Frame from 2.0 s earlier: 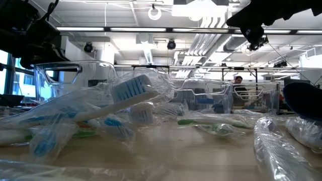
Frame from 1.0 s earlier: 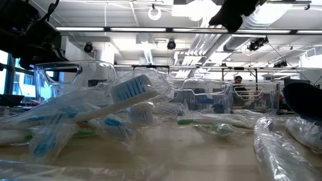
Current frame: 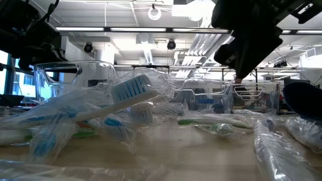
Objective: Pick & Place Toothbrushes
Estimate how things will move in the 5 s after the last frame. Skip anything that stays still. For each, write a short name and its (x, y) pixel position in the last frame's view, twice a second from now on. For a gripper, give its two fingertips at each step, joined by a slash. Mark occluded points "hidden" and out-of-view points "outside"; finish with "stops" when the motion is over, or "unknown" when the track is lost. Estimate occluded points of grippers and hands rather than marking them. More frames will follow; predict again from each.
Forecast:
wrapped green and white toothbrush: (220, 121) (220, 121) (220, 121) (222, 121) (224, 122) (224, 122) (221, 116) (220, 91) (207, 46) (201, 32) (212, 42)
robot's right gripper: (239, 78)/(239, 78) (239, 78)/(231, 82) (254, 99)/(243, 101) (261, 130)/(249, 129) (270, 136)/(256, 134) (271, 138)/(261, 136) (265, 135)/(265, 135) (243, 90)/(243, 90) (227, 46)/(227, 46) (218, 39)/(218, 39) (217, 45)/(217, 45)

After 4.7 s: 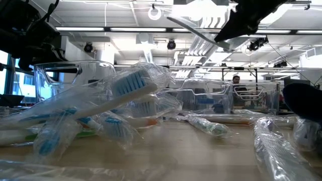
wrapped green and white toothbrush: (200, 34) (220, 48) (240, 62) (260, 75) (259, 88) (259, 101) (256, 110) (255, 112) stops
robot's left gripper: (78, 74)/(77, 74) (78, 74)/(77, 74) (78, 74)/(77, 75) (78, 74)/(77, 75) (78, 74)/(77, 75) (78, 74)/(77, 75) (78, 74)/(77, 75) (78, 74)/(77, 75) (78, 74)/(77, 75) (78, 74)/(77, 74) (80, 59)/(79, 59)
robot's right gripper: (216, 41)/(216, 41) (226, 45)/(226, 45) (257, 60)/(257, 60) (259, 74)/(259, 74) (265, 89)/(266, 89) (266, 90)/(266, 89) (261, 89)/(265, 88) (244, 71)/(244, 71) (228, 51)/(228, 51) (229, 50)/(229, 50) (226, 51)/(226, 51)

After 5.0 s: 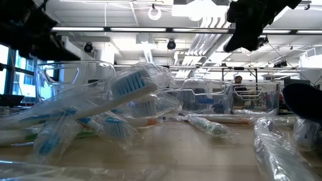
robot's left gripper: (80, 59)/(79, 59) (78, 42)/(77, 42) (80, 42)/(80, 42) (84, 48)/(84, 48) (91, 39)/(91, 39) (101, 33)/(101, 33) (96, 20)/(96, 20) (96, 24)/(96, 24) (94, 36)/(94, 36) (93, 38)/(93, 38) (92, 42)/(92, 42)
robot's right gripper: (226, 51)/(226, 51) (218, 44)/(218, 44) (215, 45)/(215, 45) (211, 54)/(211, 54) (202, 46)/(202, 46) (202, 46)/(202, 46) (206, 42)/(206, 42) (202, 4)/(202, 5) (184, 12)/(184, 12) (214, 47)/(214, 47) (238, 82)/(224, 89)

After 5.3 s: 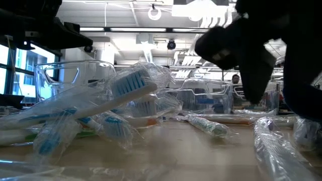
wrapped purple and white toothbrush: (278, 150) (278, 150) (258, 152) (220, 135) (212, 78) (201, 14) (191, 13) (180, 38) (183, 61) (186, 84) (188, 100)
dark blue toothbrush: (307, 101) (307, 105) hidden (306, 112) (298, 101) (292, 115) stops
robot's left gripper: (92, 43)/(92, 43) (90, 48)/(90, 48) (89, 51)/(89, 51) (89, 51)/(89, 51) (90, 50)/(90, 50) (90, 47)/(90, 47) (91, 45)/(91, 45) stops
robot's right gripper: (276, 96)/(248, 100) (275, 129)/(246, 128) (267, 156)/(241, 150) (245, 149)/(242, 148) (214, 70)/(213, 70) outside (179, 7)/(179, 7) (180, 38)/(180, 39) (185, 62)/(185, 62) (186, 87)/(186, 87) (188, 95)/(189, 95)

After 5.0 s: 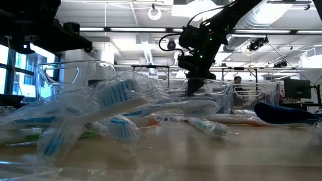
robot's right gripper: (188, 95)/(189, 95) (187, 94)/(187, 94) (185, 58)/(185, 58) (203, 52)/(203, 53) (219, 52)/(219, 52) (223, 74)/(223, 74) (211, 69)/(211, 69) (232, 82)/(232, 82) (253, 86)/(253, 87) (275, 108)/(272, 108) (267, 116)/(265, 115)

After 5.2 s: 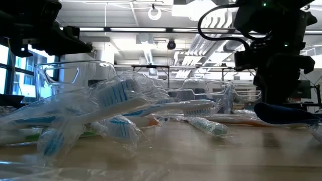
wrapped orange and white toothbrush: (251, 118) (251, 118) (250, 117) (250, 114) (234, 82) (211, 42) (188, 19) (172, 20) (169, 21) stops
robot's left gripper: (90, 50)/(90, 50) (90, 50)/(90, 50) (90, 50)/(90, 50) (90, 49)/(90, 49) (92, 40)/(92, 40) (96, 9)/(96, 9) (102, 10)/(102, 8) (108, 11)/(107, 7) (132, 11)/(130, 6) outside outside
robot's right gripper: (266, 116)/(264, 115) (269, 125)/(269, 125) (268, 125)/(268, 125) (269, 117)/(269, 117) (255, 82)/(255, 82) (219, 38)/(219, 38) (195, 26)/(195, 26) (177, 31)/(177, 31) (175, 26)/(175, 26) (176, 29)/(176, 29) (177, 33)/(177, 33)

